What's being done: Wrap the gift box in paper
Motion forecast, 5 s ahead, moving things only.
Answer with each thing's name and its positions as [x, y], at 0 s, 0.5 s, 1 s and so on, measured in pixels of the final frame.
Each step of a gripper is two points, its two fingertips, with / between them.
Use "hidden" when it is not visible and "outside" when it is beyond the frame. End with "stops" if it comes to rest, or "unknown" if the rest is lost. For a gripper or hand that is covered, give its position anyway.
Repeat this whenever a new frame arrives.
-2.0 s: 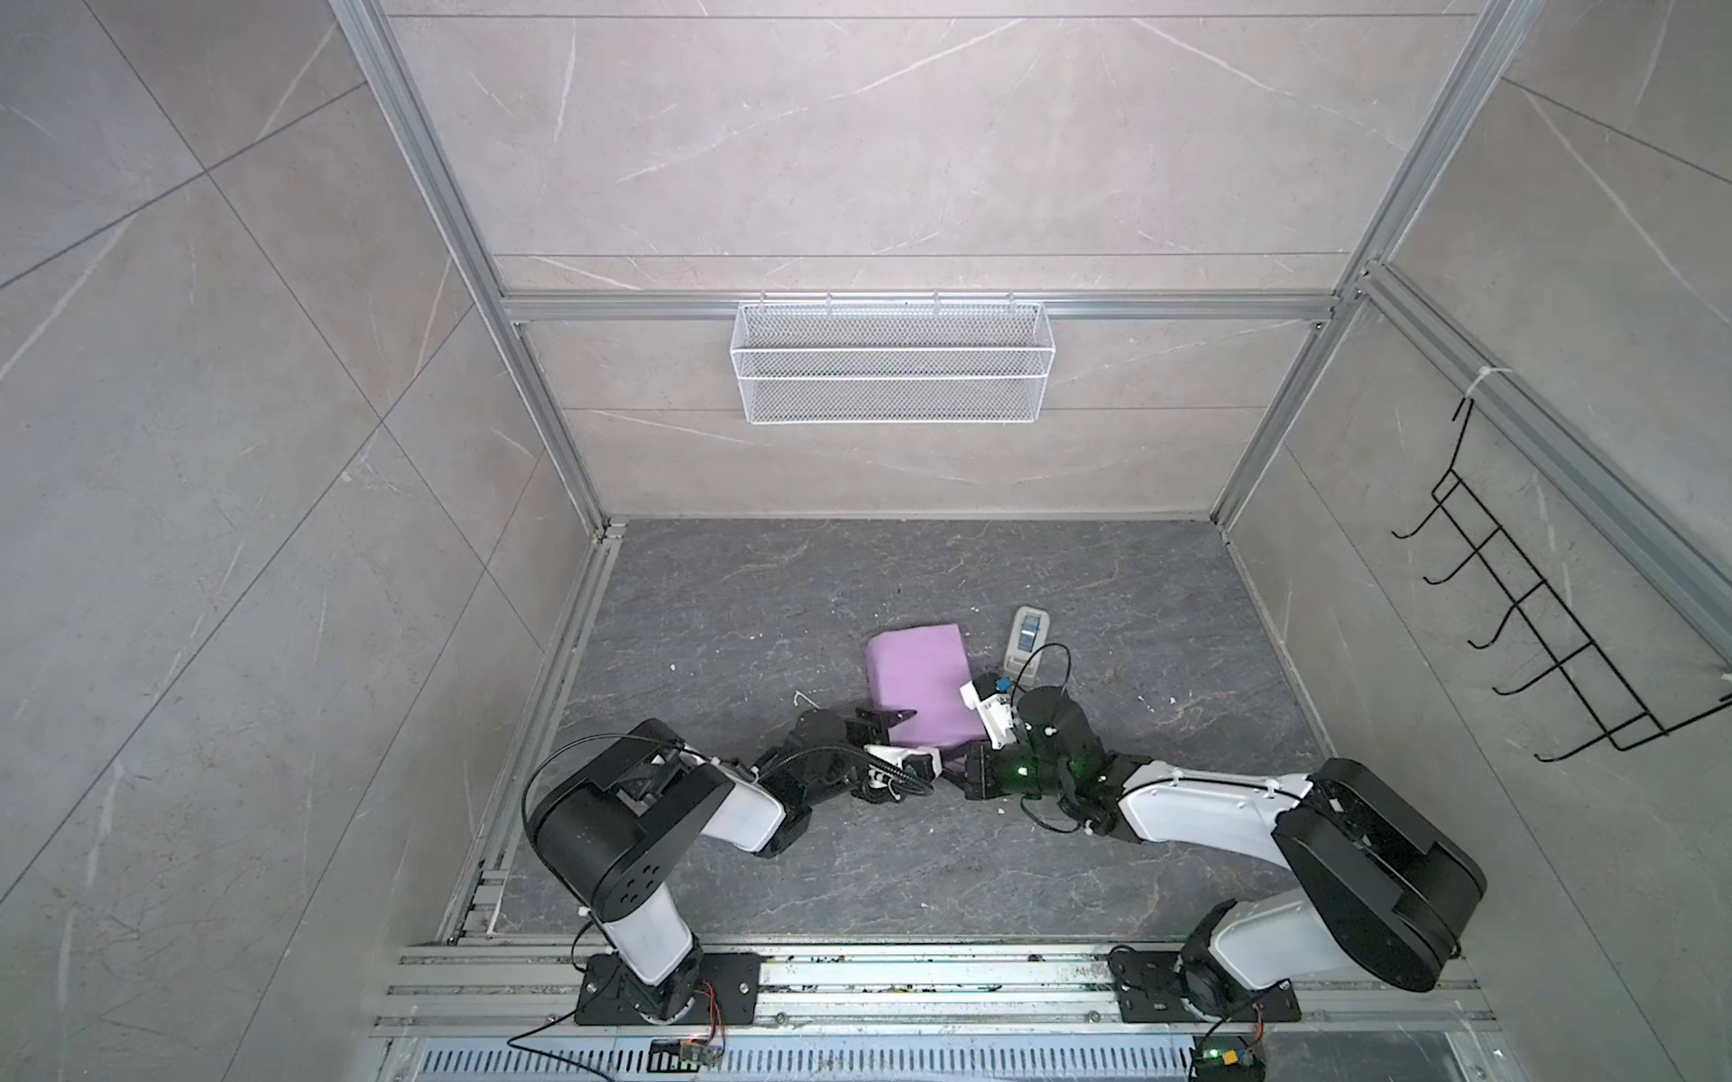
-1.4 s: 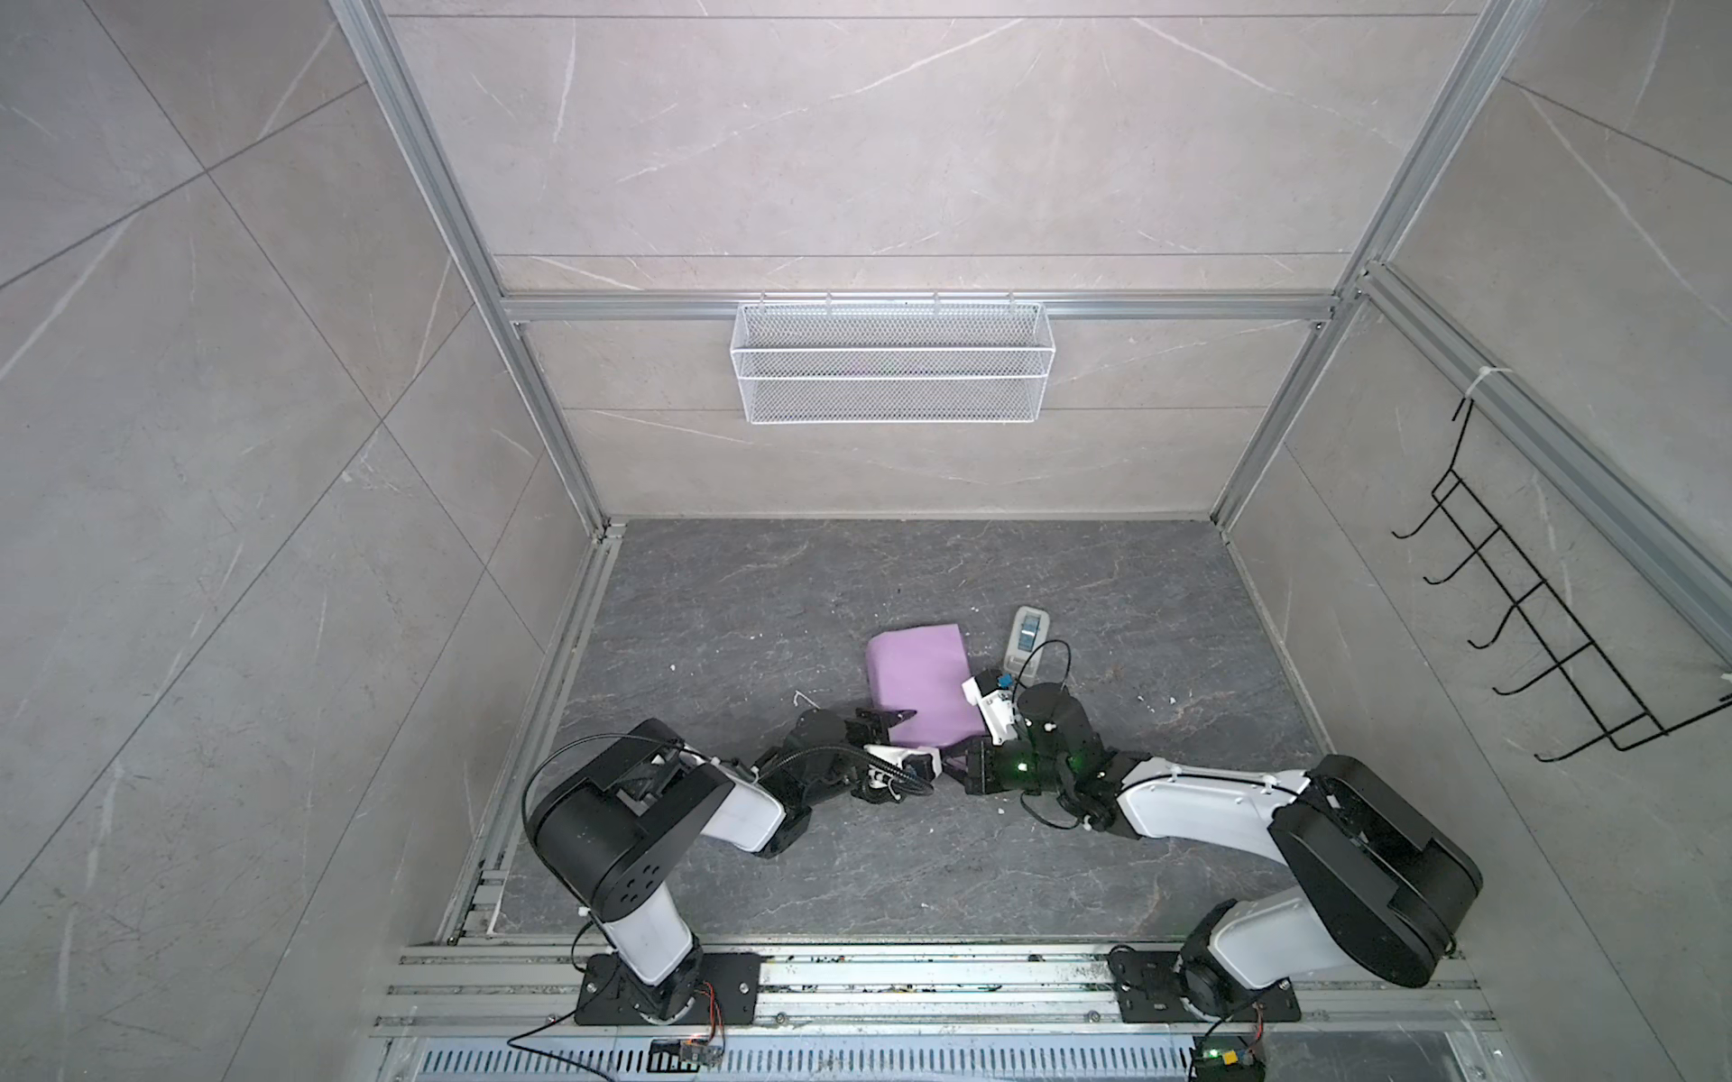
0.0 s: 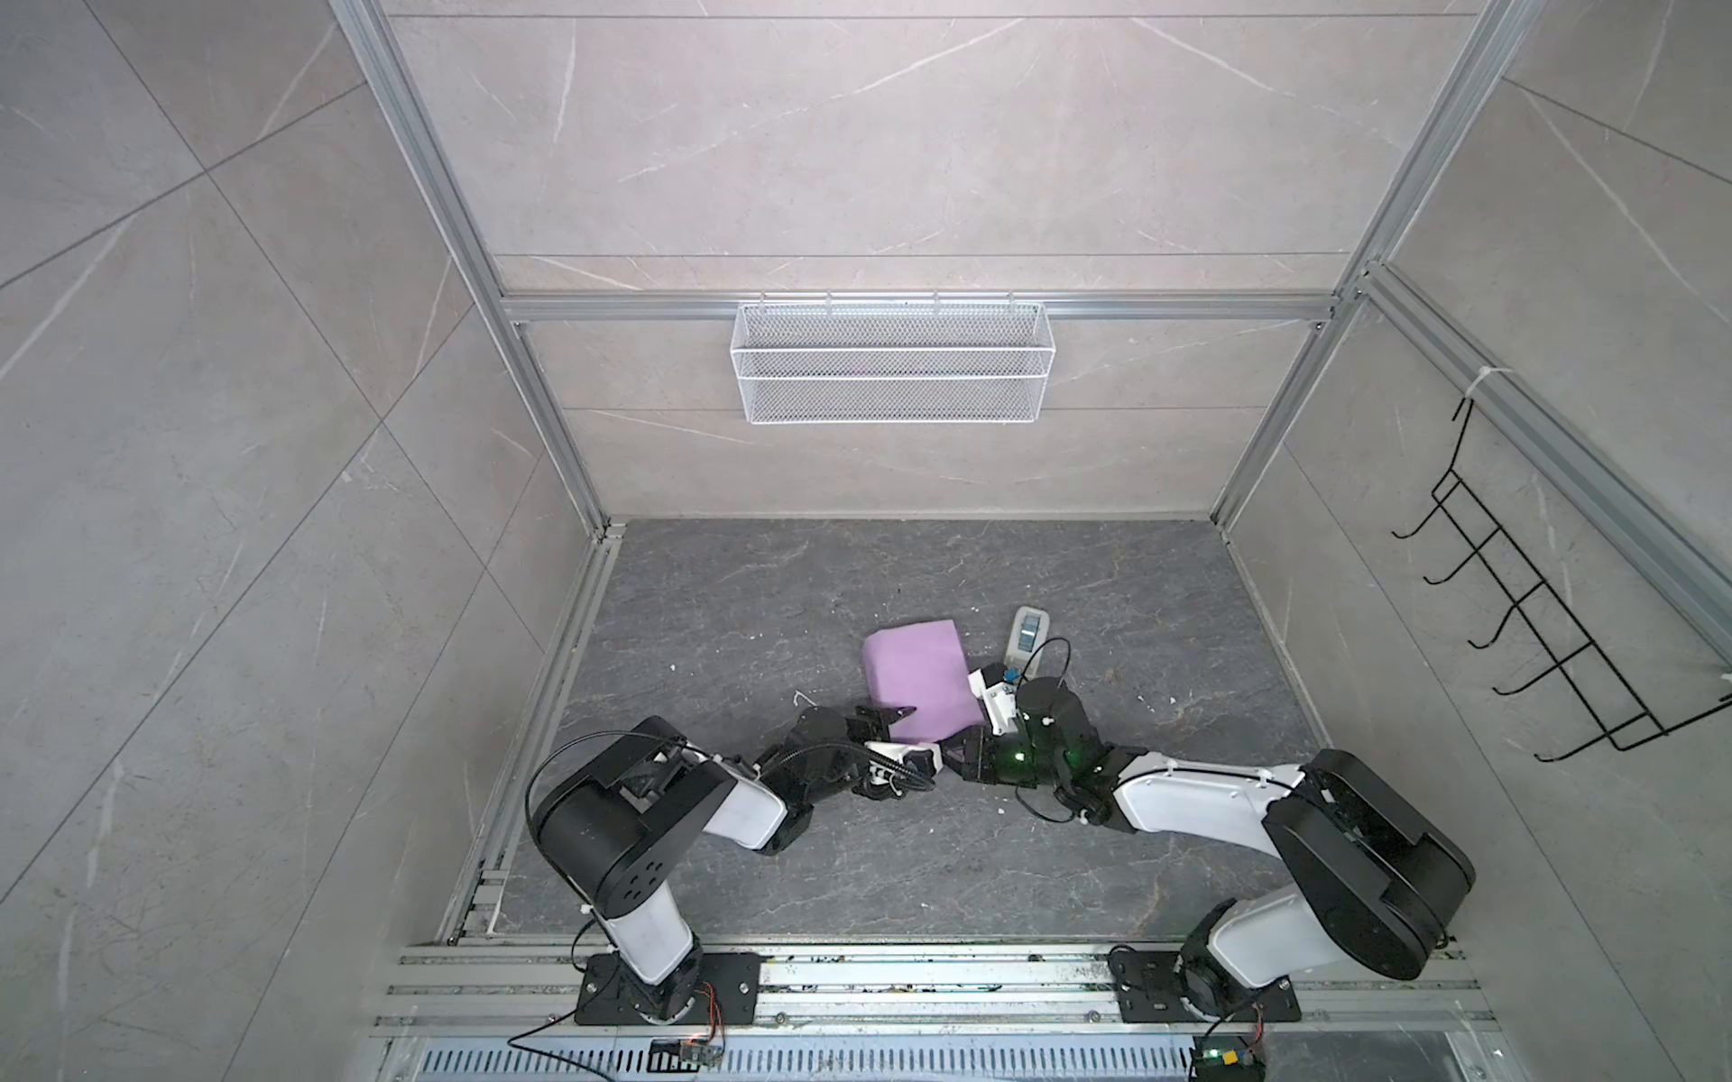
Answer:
left gripper: [917, 709]/[909, 738] [915, 706]/[909, 738] [915, 706]/[909, 738] [915, 706]/[909, 738] [915, 706]/[909, 738] [915, 706]/[909, 738] [915, 706]/[909, 738] [915, 706]/[909, 738] [905, 699]/[903, 733] [877, 708]/[885, 730] [887, 698]/[883, 718]
right gripper: [939, 747]/[942, 757] [939, 741]/[942, 752] [939, 741]/[942, 752] [946, 753]/[948, 761] [948, 755]/[951, 764] [942, 744]/[944, 757] [947, 747]/[950, 760] [958, 752]/[961, 763] [933, 738]/[939, 749] [925, 726]/[933, 740] [956, 701]/[966, 716]

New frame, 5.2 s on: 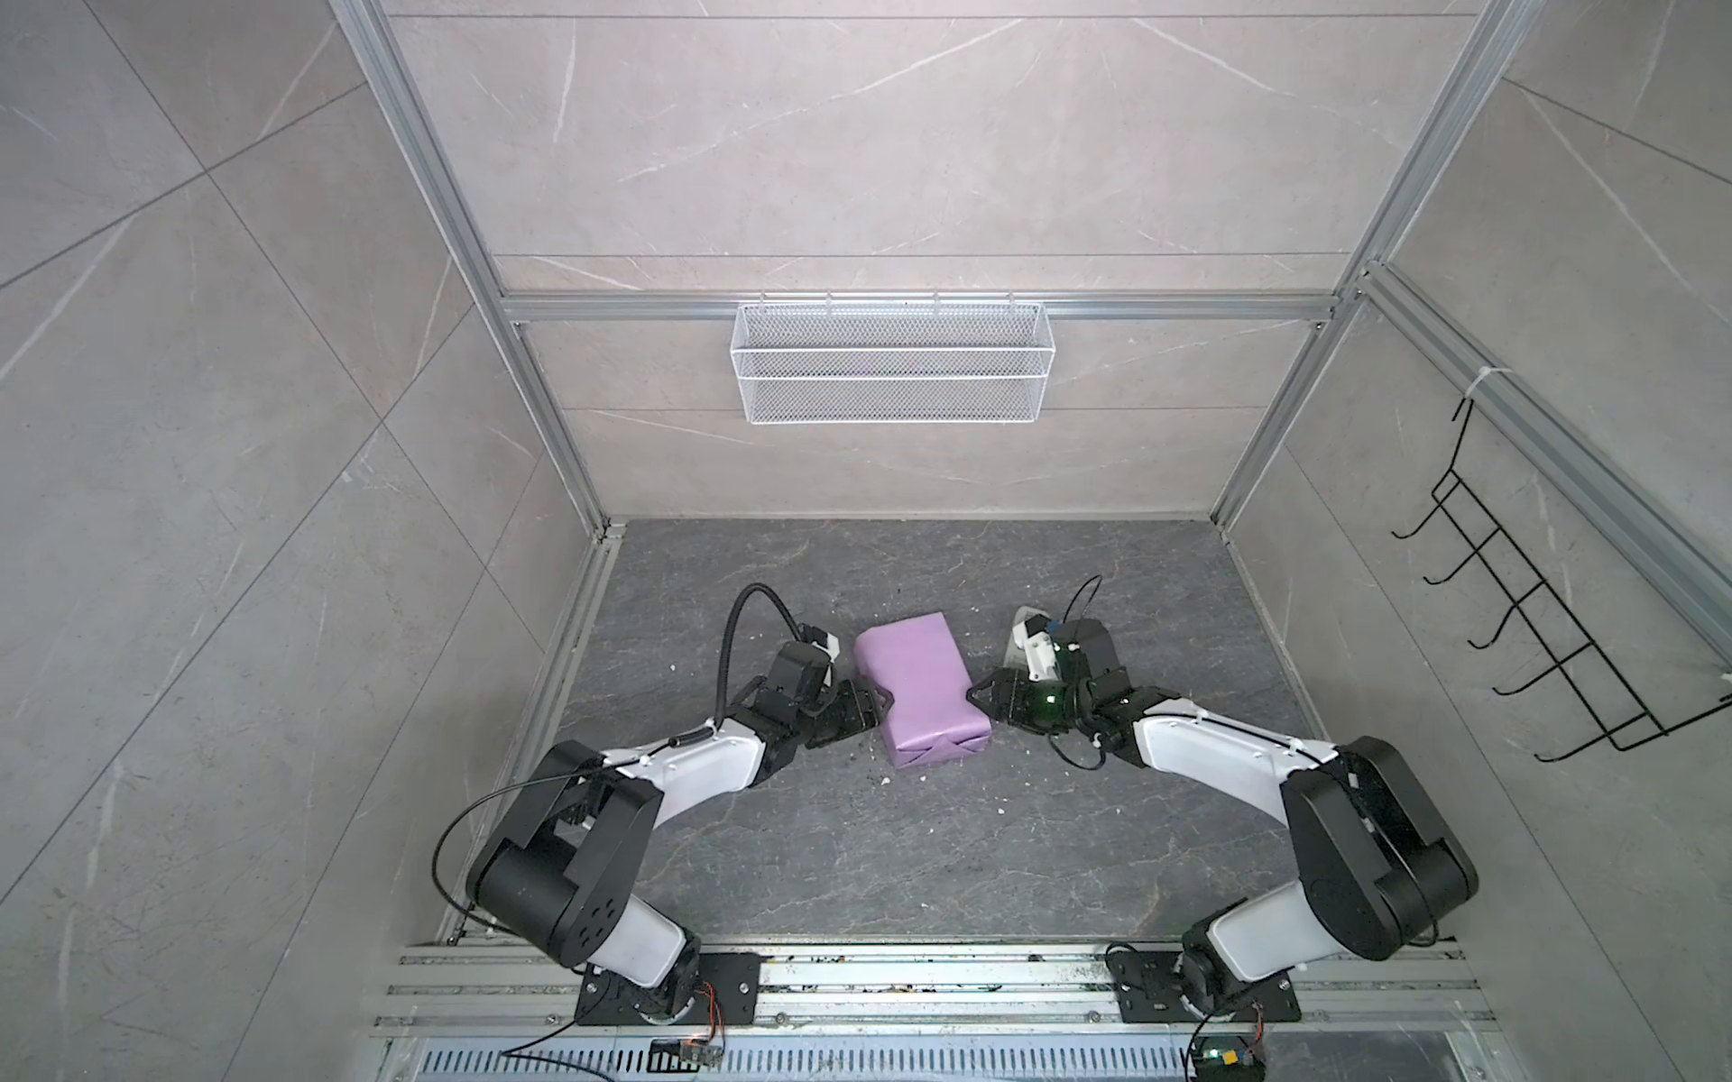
left gripper: [890, 695]/[882, 714] [893, 693]/[881, 713] [892, 682]/[876, 702] [907, 675]/[885, 693] [907, 655]/[886, 672] [906, 637]/[887, 650] [899, 651]/[885, 656] [892, 665]/[884, 662] [885, 673]/[880, 664] [876, 671]/[874, 659] [871, 673]/[870, 658]
right gripper: [966, 692]/[977, 709] [959, 699]/[970, 715] [951, 697]/[964, 712] [931, 683]/[950, 698] [932, 659]/[951, 673] [934, 640]/[952, 650] [935, 655]/[951, 657] [936, 669]/[950, 664] [936, 677]/[950, 666] [940, 672]/[952, 661] [947, 667]/[956, 656]

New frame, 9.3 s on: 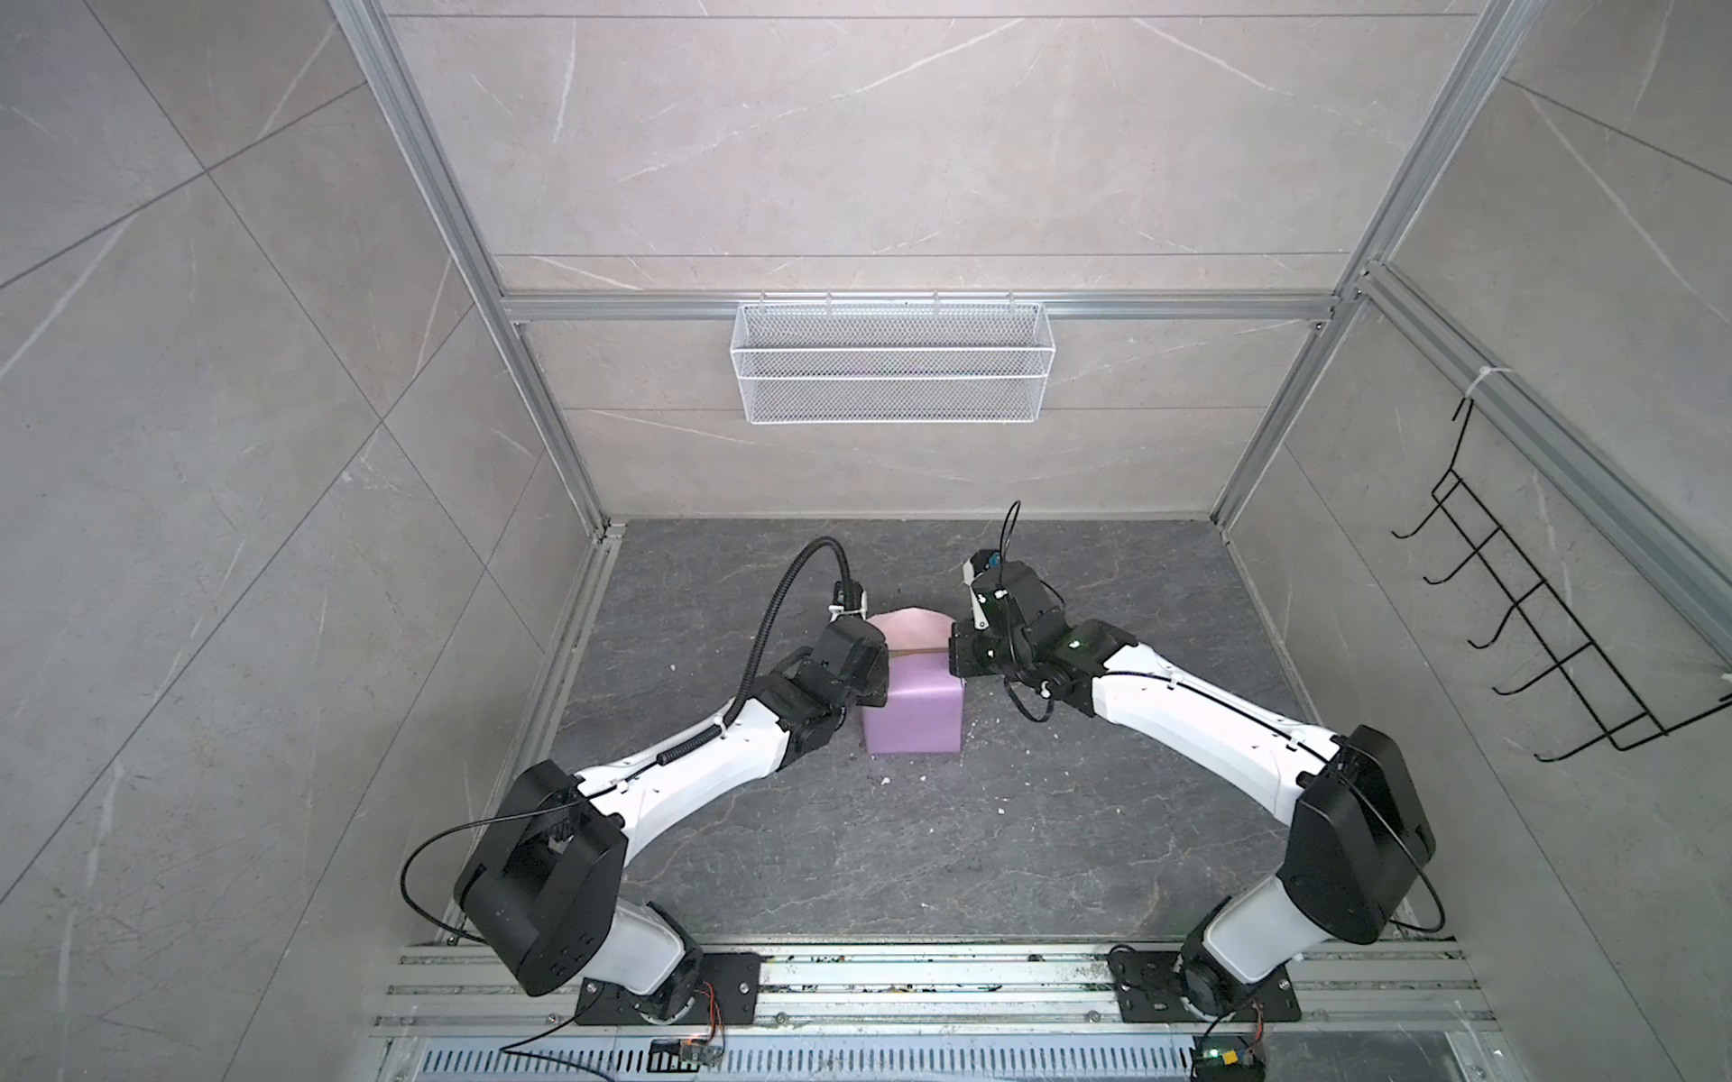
right gripper: [950, 644]/[958, 633] [947, 643]/[956, 632] [945, 641]/[953, 631] [944, 643]/[953, 632] [946, 645]/[954, 634] [947, 646]/[955, 636] [946, 649]/[955, 638] [955, 652]/[966, 641] [993, 644]/[1003, 634] [966, 658]/[977, 647] [950, 660]/[961, 649]

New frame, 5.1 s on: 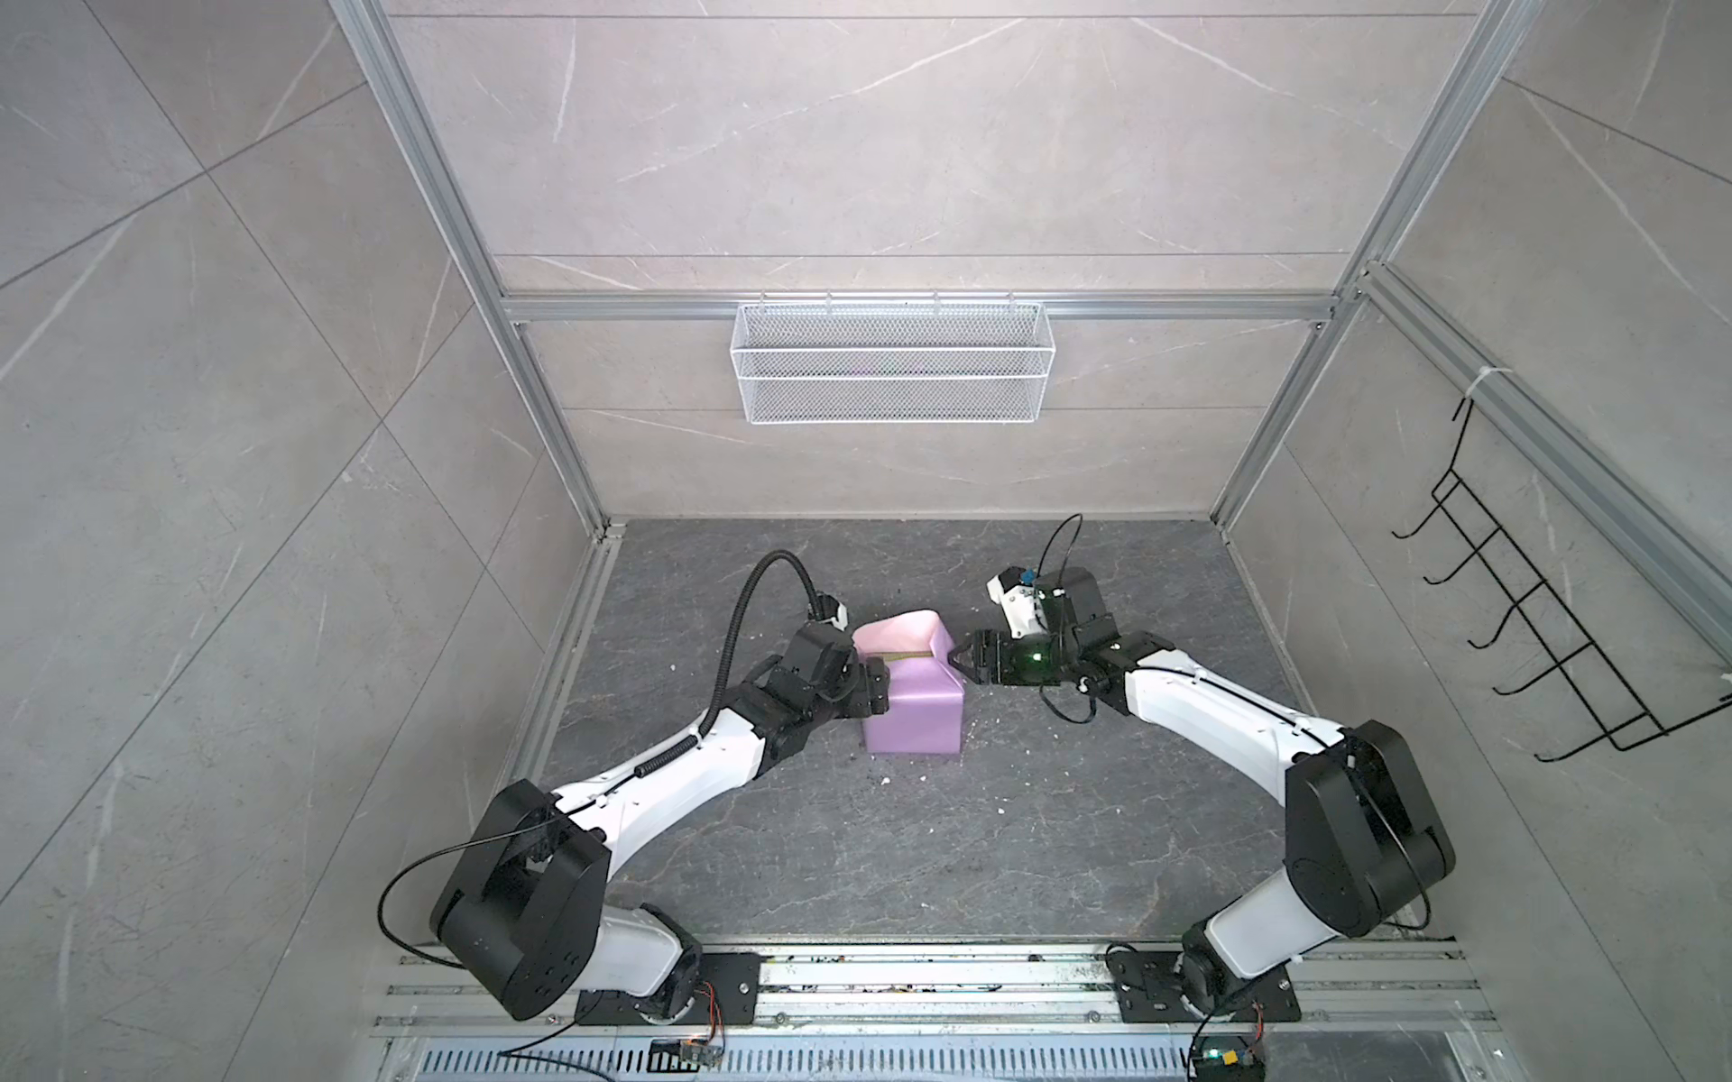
left gripper: [888, 679]/[882, 665] [888, 679]/[882, 665] [886, 677]/[881, 664] [880, 669]/[877, 656] [873, 662]/[872, 648] [826, 669]/[823, 646] [848, 680]/[843, 660] [867, 671]/[862, 656] [883, 662]/[877, 652] stops

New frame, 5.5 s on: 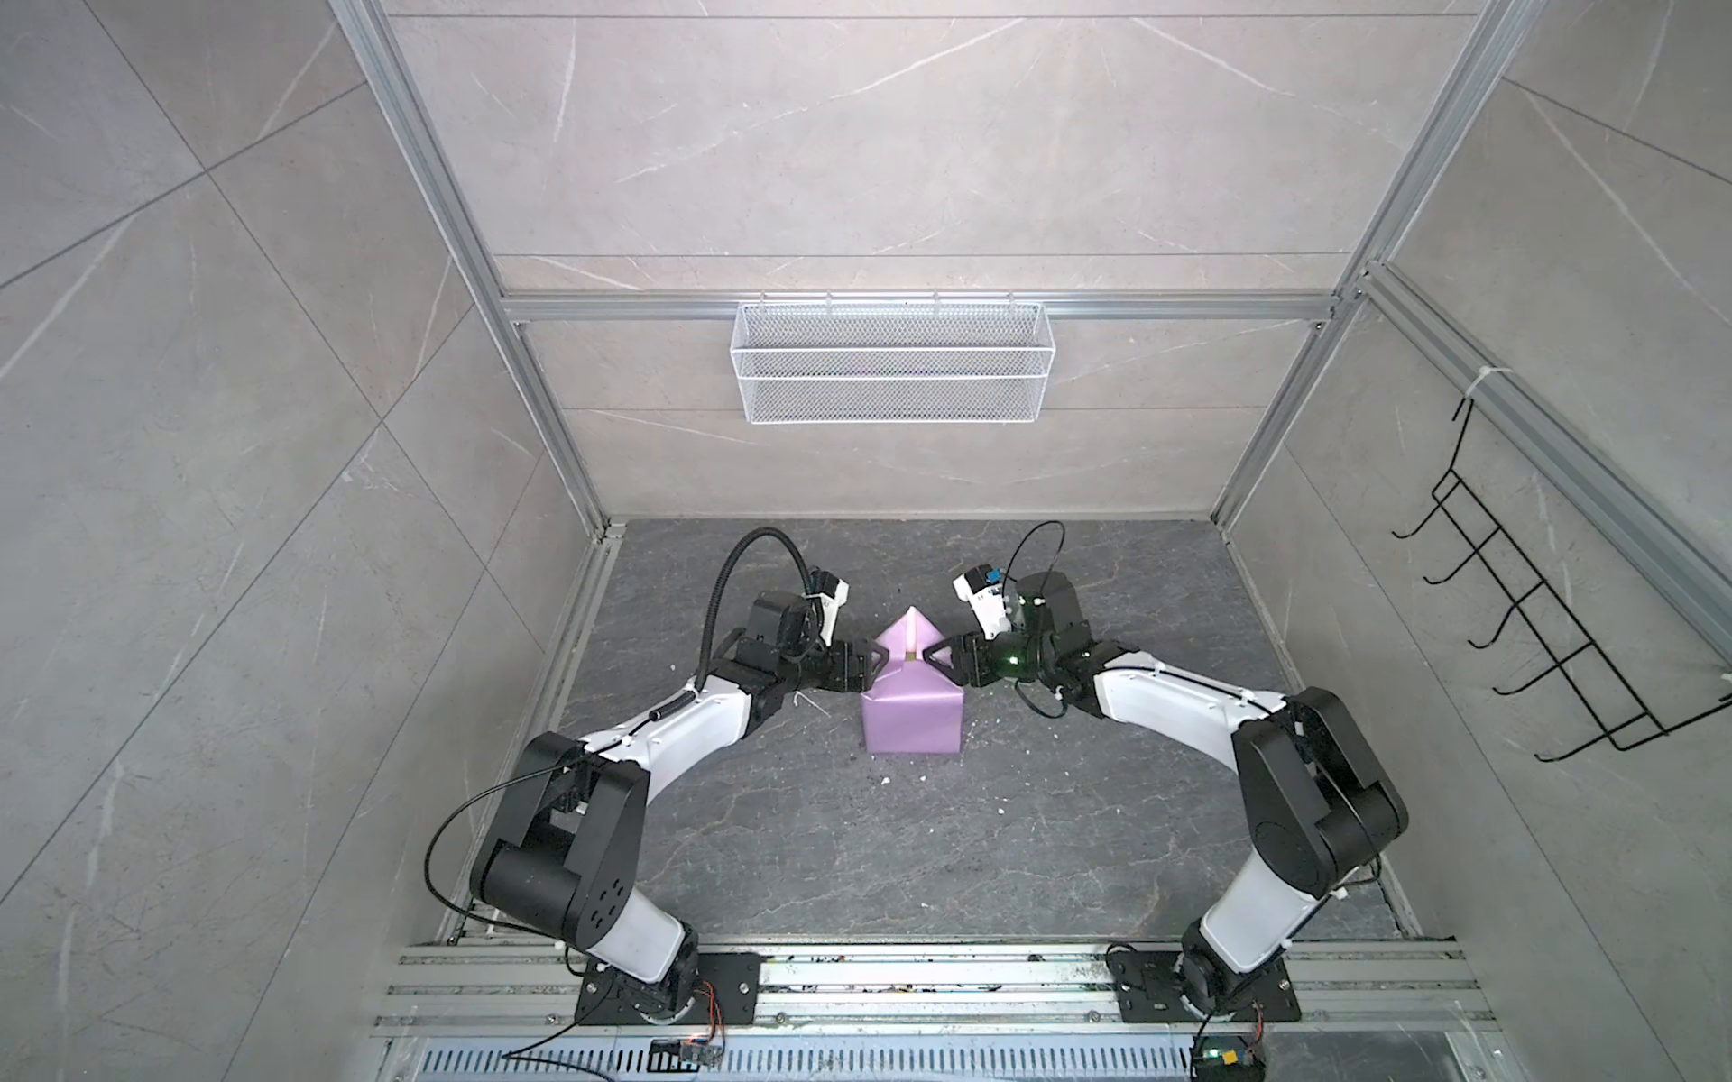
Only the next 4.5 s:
left gripper: [888, 660]/[882, 652] [885, 660]/[879, 652] [882, 660]/[877, 652] [882, 660]/[877, 652] [882, 660]/[877, 652] [882, 660]/[877, 652] [882, 660]/[877, 652] [882, 660]/[877, 652] [874, 658]/[869, 650] [839, 652]/[836, 641]

